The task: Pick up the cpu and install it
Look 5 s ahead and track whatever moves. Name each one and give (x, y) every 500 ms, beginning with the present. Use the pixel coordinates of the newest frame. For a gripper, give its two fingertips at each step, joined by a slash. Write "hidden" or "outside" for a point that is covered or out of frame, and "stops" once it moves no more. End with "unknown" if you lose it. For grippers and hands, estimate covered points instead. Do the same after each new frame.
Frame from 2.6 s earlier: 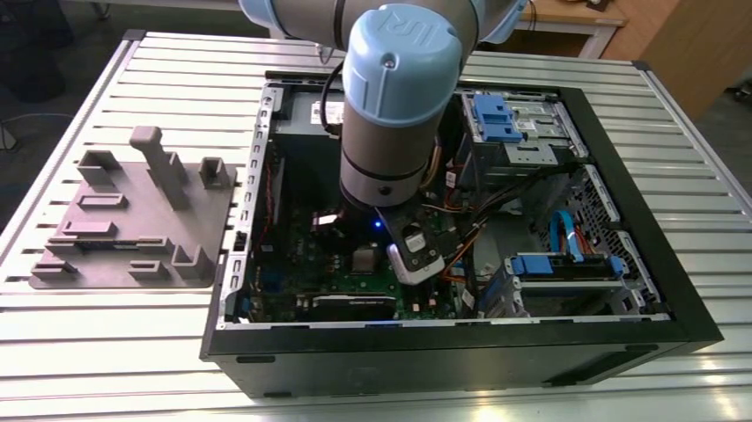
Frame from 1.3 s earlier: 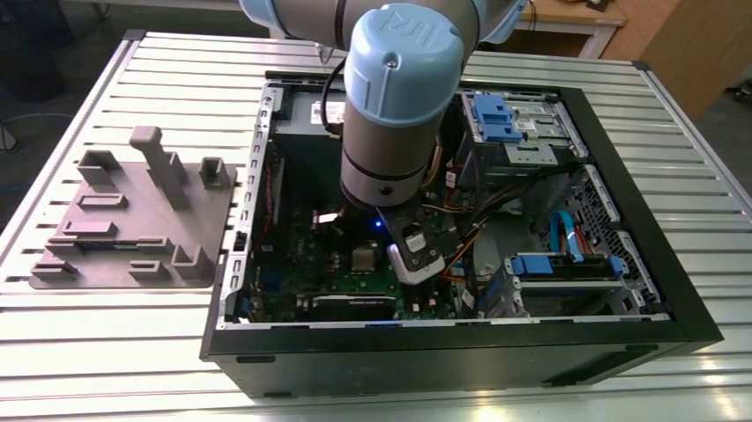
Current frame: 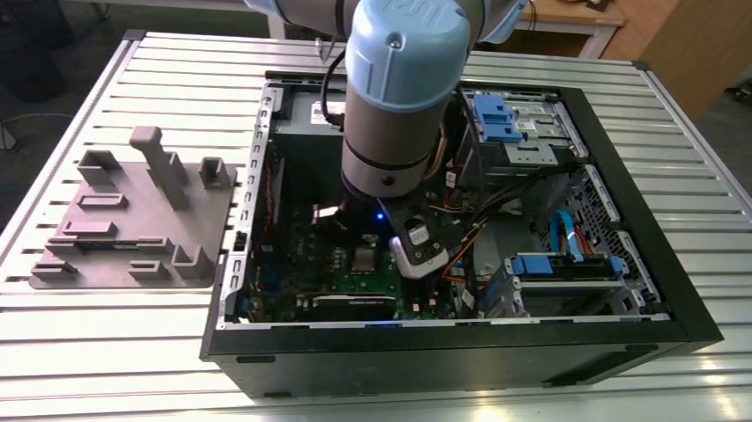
gripper: (383, 261)/(355, 260) (376, 259)/(362, 259) (370, 259)/(369, 259) stops

